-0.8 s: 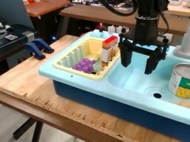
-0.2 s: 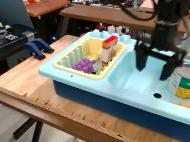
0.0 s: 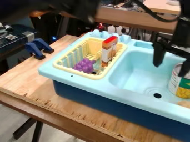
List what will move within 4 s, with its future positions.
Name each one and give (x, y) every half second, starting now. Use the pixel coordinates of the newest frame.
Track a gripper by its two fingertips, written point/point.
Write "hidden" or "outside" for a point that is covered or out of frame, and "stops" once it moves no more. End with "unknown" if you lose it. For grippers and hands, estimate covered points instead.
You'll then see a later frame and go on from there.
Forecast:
can of corn: (183, 81) (183, 81) (182, 82) (176, 81) (170, 81) (162, 80) (146, 78) (140, 77) (140, 77)
black robot gripper: (156, 66)/(180, 76) (171, 68)/(188, 77) (171, 72)/(189, 81) (160, 69)/(180, 78) (149, 66)/(170, 76) (138, 64)/(159, 74) (123, 63)/(142, 72) (116, 62)/(136, 72) (116, 53)/(138, 62)

